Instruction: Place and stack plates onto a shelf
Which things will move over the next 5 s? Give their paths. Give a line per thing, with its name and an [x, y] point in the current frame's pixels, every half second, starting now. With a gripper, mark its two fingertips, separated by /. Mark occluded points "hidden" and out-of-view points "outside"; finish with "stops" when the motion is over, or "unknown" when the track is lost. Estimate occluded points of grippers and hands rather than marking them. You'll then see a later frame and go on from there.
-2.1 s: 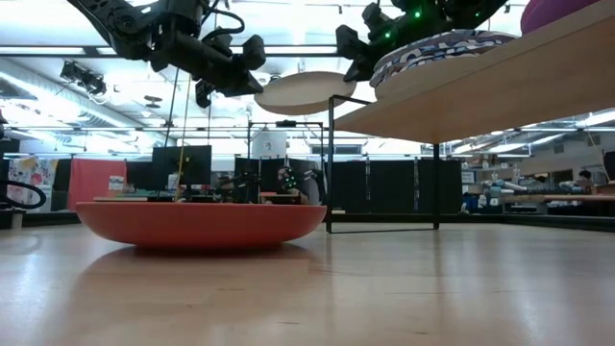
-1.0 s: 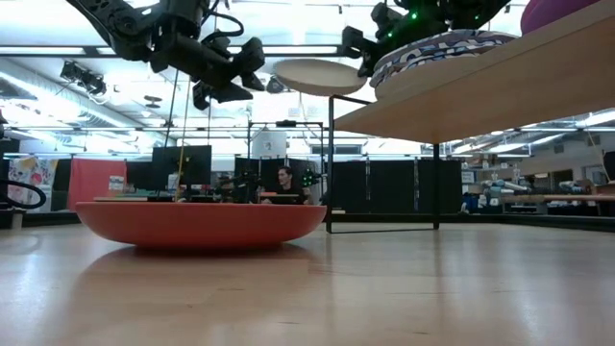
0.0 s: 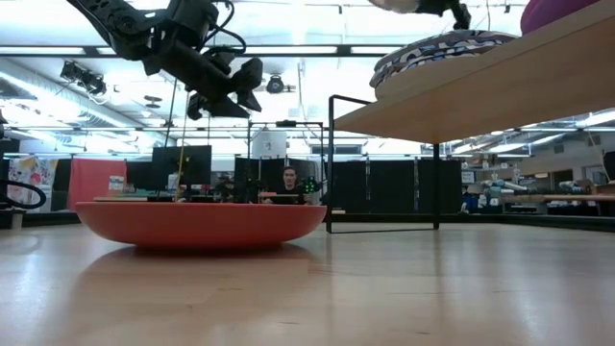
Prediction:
robot's right gripper: [403, 13]/[403, 13] outside outside outside outside outside [610, 18]/[609, 20] [607, 19]/[604, 23] outside/[613, 22] outside/[610, 31] outside/[613, 44]

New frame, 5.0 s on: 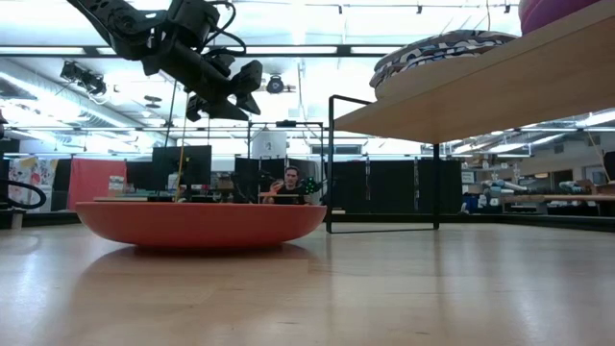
red plate: [201, 224] [201, 224] [201, 224] [201, 224] [201, 224] [201, 224] [192, 206] [175, 202] [177, 197] [202, 132] [206, 98]
robot's left gripper: [248, 117]/[259, 112] [258, 116]/[268, 110] [271, 122]/[279, 113] [221, 171]/[228, 165] [187, 180]/[194, 171] [153, 202]/[161, 196] [135, 237]/[143, 236] [138, 237]/[140, 236] [154, 208]/[154, 207] [180, 153]/[180, 153] [186, 132]/[186, 131]
robot's right gripper: outside/[613, 44] outside outside outside outside outside outside outside outside outside outside

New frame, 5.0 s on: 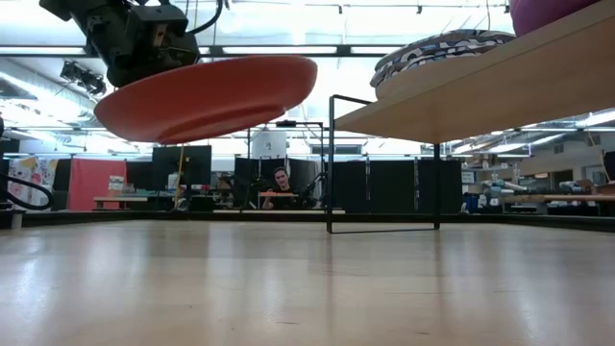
red plate: [206, 98] [216, 92] [231, 82] [246, 72] [255, 65] [257, 65] [259, 65] [264, 65] [281, 53] [318, 24] [347, 0]
robot's left gripper: [186, 132]/[186, 131] [191, 121]/[192, 120] [206, 82]/[206, 82] [212, 63]/[213, 63] [209, 66]/[210, 66] [212, 66]/[213, 66] [213, 66]/[214, 65] [216, 66]/[217, 65] [218, 64]/[227, 58] [224, 64]/[235, 55] [224, 64]/[235, 55]
robot's right gripper: outside outside outside outside [318, 15]/[325, 21] [302, 51]/[311, 54] [306, 55]/[310, 57] [310, 58]/[312, 59] [318, 60]/[318, 61] [348, 34]/[348, 34] outside

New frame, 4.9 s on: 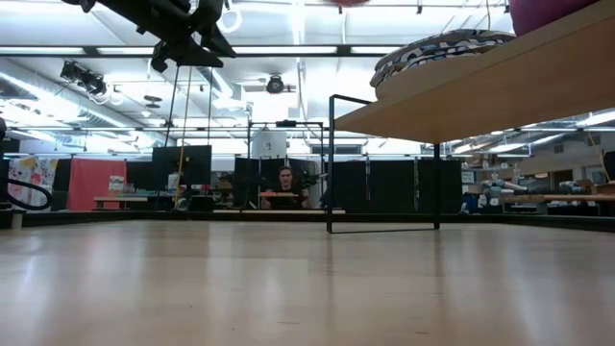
robot's right gripper: outside outside outside outside outside outside outside outside outside outside outside/[582, 0]

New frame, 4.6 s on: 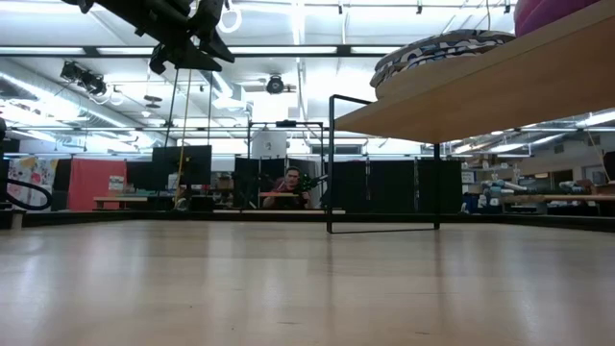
robot's left gripper: [222, 68]/[234, 60] [222, 68]/[234, 60] [247, 18]/[251, 5] outside [161, 17]/[161, 17] [159, 59]/[159, 59] [167, 84]/[167, 84] stops
robot's right gripper: outside outside/[568, 1] outside outside outside outside outside outside outside/[502, 2] [495, 24]/[485, 34] [490, 47]/[480, 56]

